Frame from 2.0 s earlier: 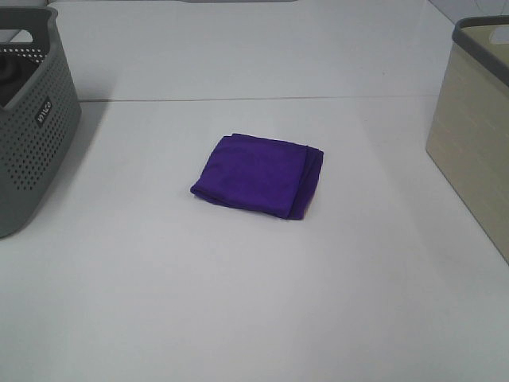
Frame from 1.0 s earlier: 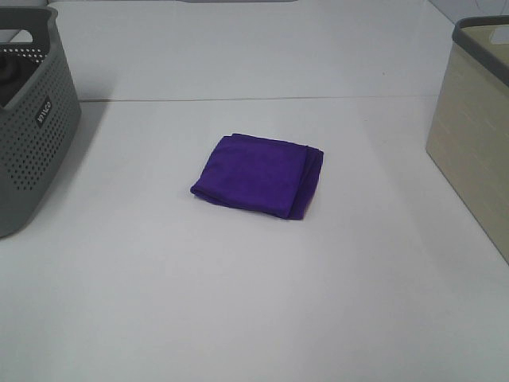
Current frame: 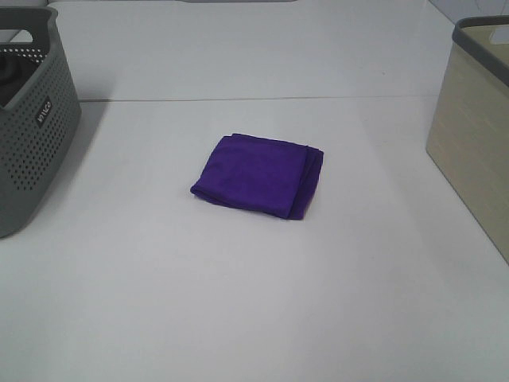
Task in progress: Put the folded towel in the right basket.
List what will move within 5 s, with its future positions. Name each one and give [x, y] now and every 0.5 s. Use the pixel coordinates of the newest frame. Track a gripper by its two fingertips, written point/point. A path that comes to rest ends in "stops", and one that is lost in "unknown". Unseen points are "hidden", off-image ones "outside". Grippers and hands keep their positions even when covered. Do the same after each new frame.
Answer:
folded purple towel: [259, 175] [259, 175] [259, 175] [259, 175] [259, 175] [259, 175] [259, 175] [259, 175] [242, 176] [231, 179] [259, 106]
black robot gripper: outside outside outside outside [468, 41]/[474, 45] [423, 72]/[440, 82] [361, 115]/[395, 132] [299, 159]/[349, 181] [262, 168]/[286, 177] [249, 174]/[259, 176] [251, 80]/[258, 82]

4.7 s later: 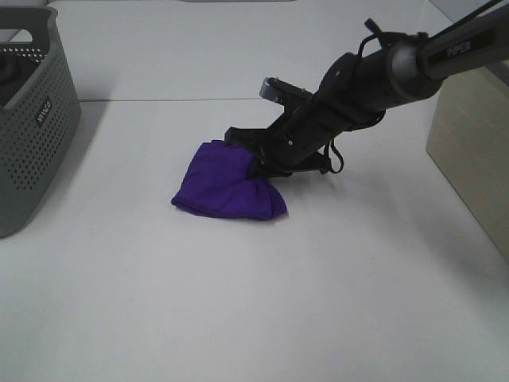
folded purple towel: [228, 182] [259, 106] hidden hidden hidden hidden hidden hidden hidden hidden hidden
black robot gripper: [249, 176]/[258, 177] [251, 80]/[258, 82] outside outside outside outside outside outside outside outside outside

